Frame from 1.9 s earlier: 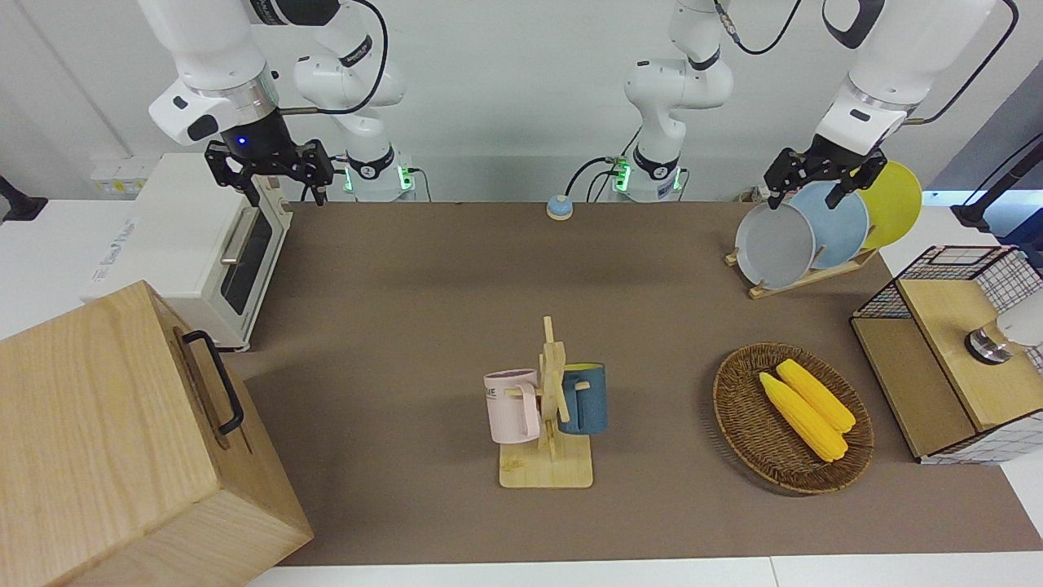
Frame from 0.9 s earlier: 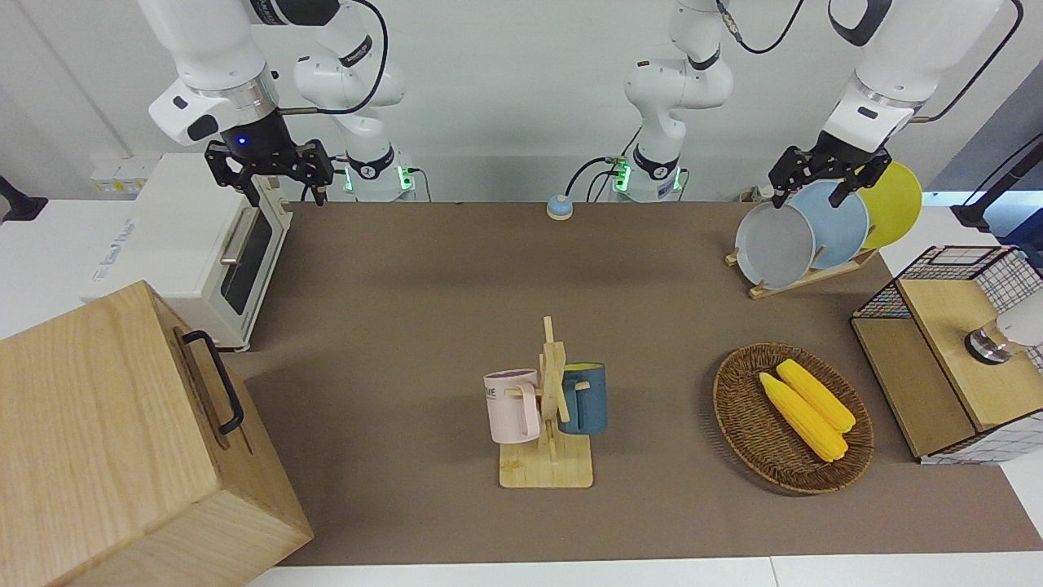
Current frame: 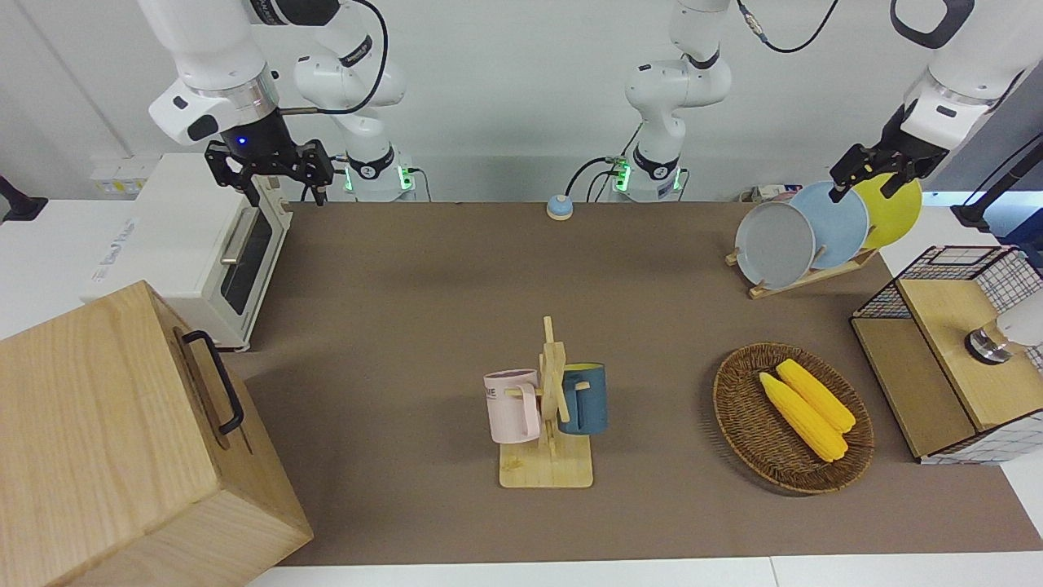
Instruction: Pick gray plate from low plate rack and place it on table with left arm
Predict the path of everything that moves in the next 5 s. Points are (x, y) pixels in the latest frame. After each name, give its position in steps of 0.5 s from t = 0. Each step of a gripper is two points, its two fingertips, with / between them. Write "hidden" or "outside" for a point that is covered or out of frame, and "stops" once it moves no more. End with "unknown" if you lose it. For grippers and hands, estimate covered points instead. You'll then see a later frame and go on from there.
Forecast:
gray plate: (774, 245) (774, 245) (774, 245) (774, 245) (774, 245) (774, 245) (774, 245) (774, 245) (779, 239) (797, 221) (801, 201)
right gripper: (834, 201)/(885, 197) (834, 202)/(885, 197) (822, 209)/(871, 204) (806, 218)/(854, 213) (792, 226)/(838, 221) (792, 233)/(825, 228) (792, 240)/(812, 235) (792, 245)/(803, 240) (797, 238)/(807, 234) (814, 219)/(824, 214) (819, 201)/(829, 195)

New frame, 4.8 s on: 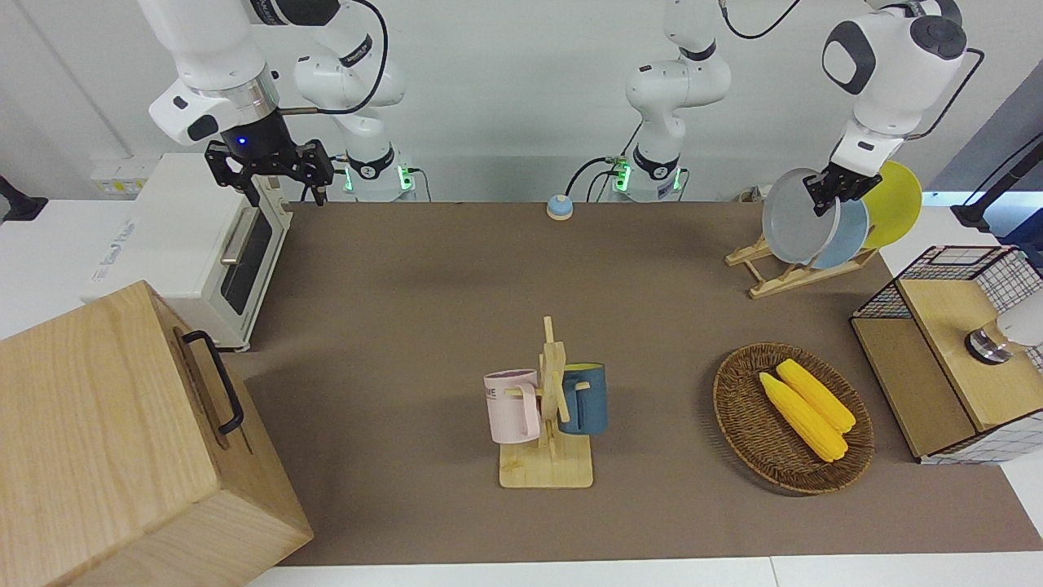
gray plate: (800, 217) (800, 181) (768, 183) (733, 204) (699, 225) (666, 245) (661, 250) (649, 263) (646, 265) (652, 271) (651, 276)
right gripper: (818, 215)/(828, 210) (818, 181)/(827, 175) (787, 183)/(794, 176) (752, 205)/(758, 202) (716, 227)/(721, 227) (683, 248)/(688, 251) (678, 252)/(683, 256) (665, 264)/(670, 268) (659, 264)/(668, 270) (664, 263)/(692, 279) (672, 265)/(703, 280)

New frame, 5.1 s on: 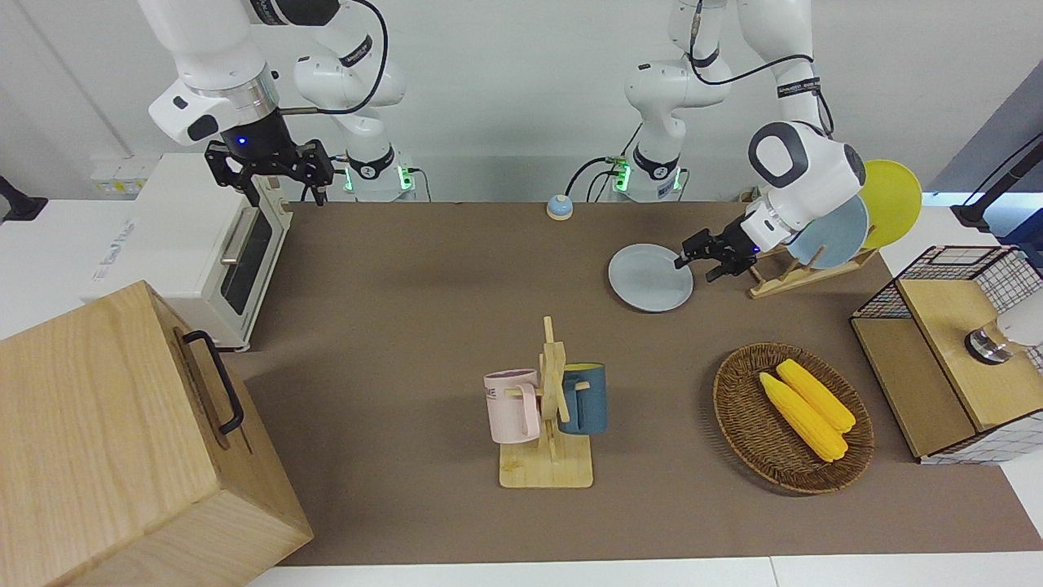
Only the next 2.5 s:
right gripper: (675, 266)/(706, 280) (748, 237)/(789, 244) (796, 206)/(847, 205) (815, 185)/(869, 181) (805, 186)/(861, 183) (792, 189)/(849, 186)

